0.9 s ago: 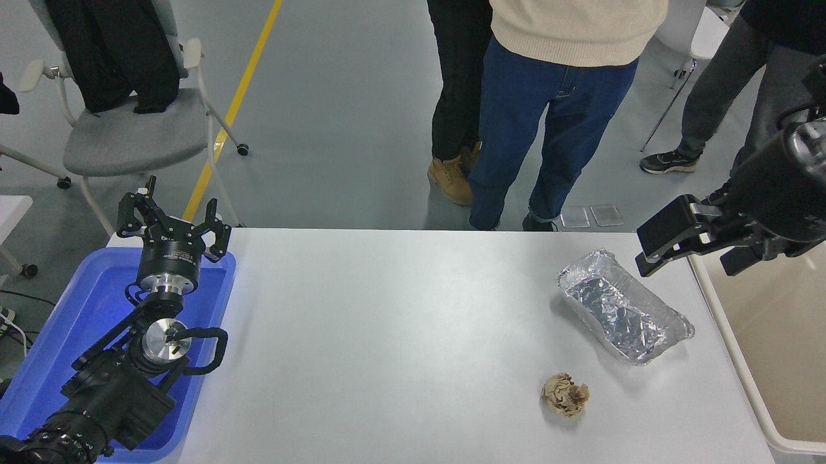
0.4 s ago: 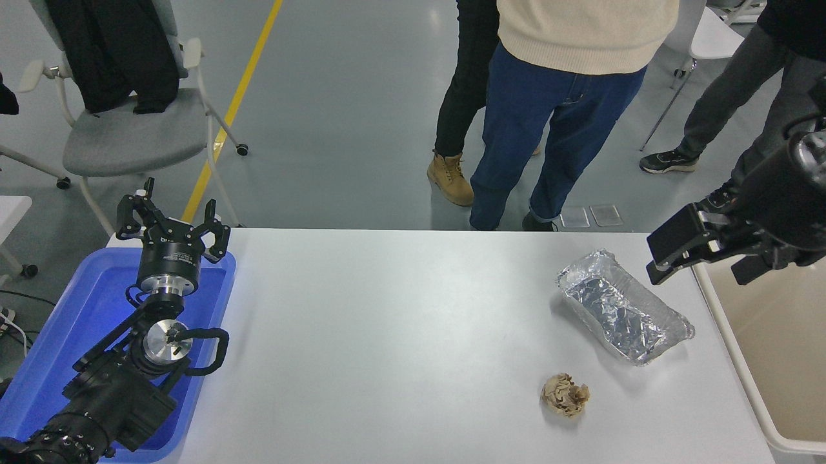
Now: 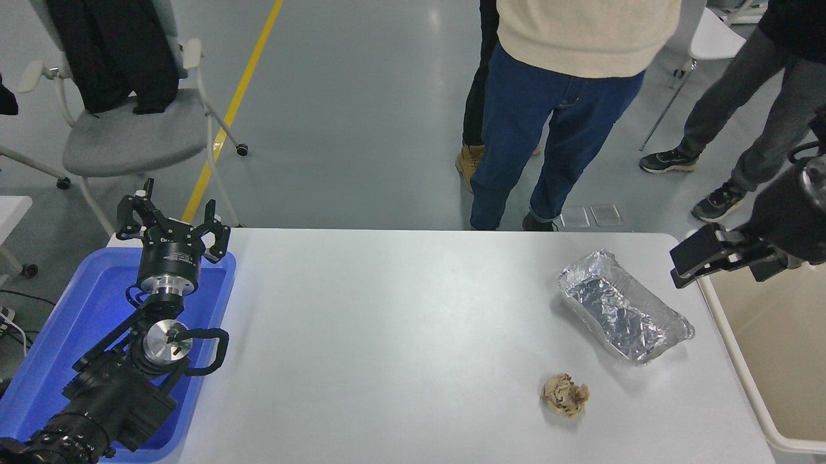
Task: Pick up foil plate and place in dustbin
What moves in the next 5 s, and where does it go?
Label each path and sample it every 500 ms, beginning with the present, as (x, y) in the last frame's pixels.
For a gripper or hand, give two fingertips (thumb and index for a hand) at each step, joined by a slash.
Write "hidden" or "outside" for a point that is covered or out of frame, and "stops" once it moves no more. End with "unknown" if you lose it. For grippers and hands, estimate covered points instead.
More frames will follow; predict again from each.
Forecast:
aluminium foil tray: (623, 307) (623, 307) (623, 307) (623, 307) (623, 307) (623, 307) (623, 307) (619, 305) (602, 303) (609, 268) (637, 219)
bystander's hand: outside outside (556, 71)/(552, 80) (482, 77)/(474, 92) (376, 60)/(364, 78) (297, 44)/(289, 63) (242, 26)/(238, 46) (178, 32)/(175, 52) (167, 28)/(164, 50) (201, 9)/(201, 26) (240, 0)/(243, 7)
robot's right gripper: (682, 283)/(758, 278) (681, 259)/(739, 244) (642, 281)/(693, 272) (624, 284)/(673, 279) (672, 298)/(727, 300) (675, 325)/(729, 348) (649, 326)/(694, 358) (649, 341)/(663, 351) (646, 347)/(646, 347) (658, 303)/(658, 303) (714, 228)/(714, 228)

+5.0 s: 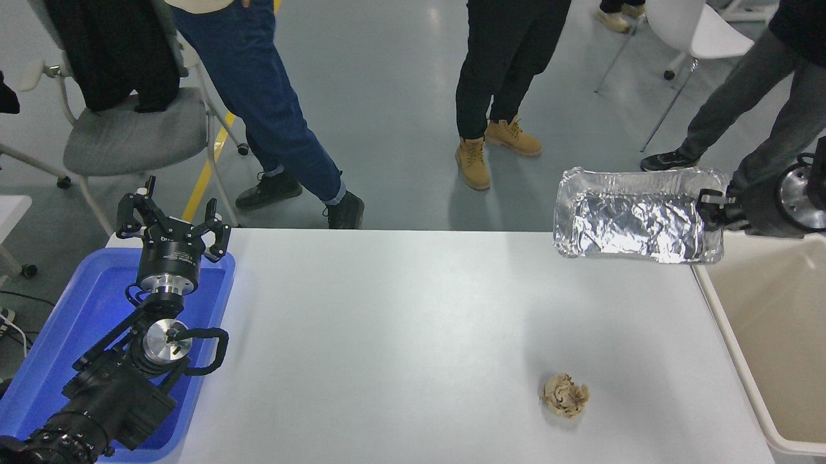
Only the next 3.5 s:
aluminium foil tray: (639, 215) (695, 199) (788, 213) (803, 270) (787, 316) hidden hidden hidden
bystander's hand: (243, 0)/(245, 6) (294, 0)/(296, 6) (301, 3)/(303, 14) (294, 5)/(296, 19) (298, 5)/(299, 19) (302, 4)/(303, 17) outside outside
robot's right gripper: (718, 225)/(718, 225) (768, 209)/(768, 209) outside outside outside (795, 271)/outside (653, 245)/(703, 267) (596, 274)/(659, 274)

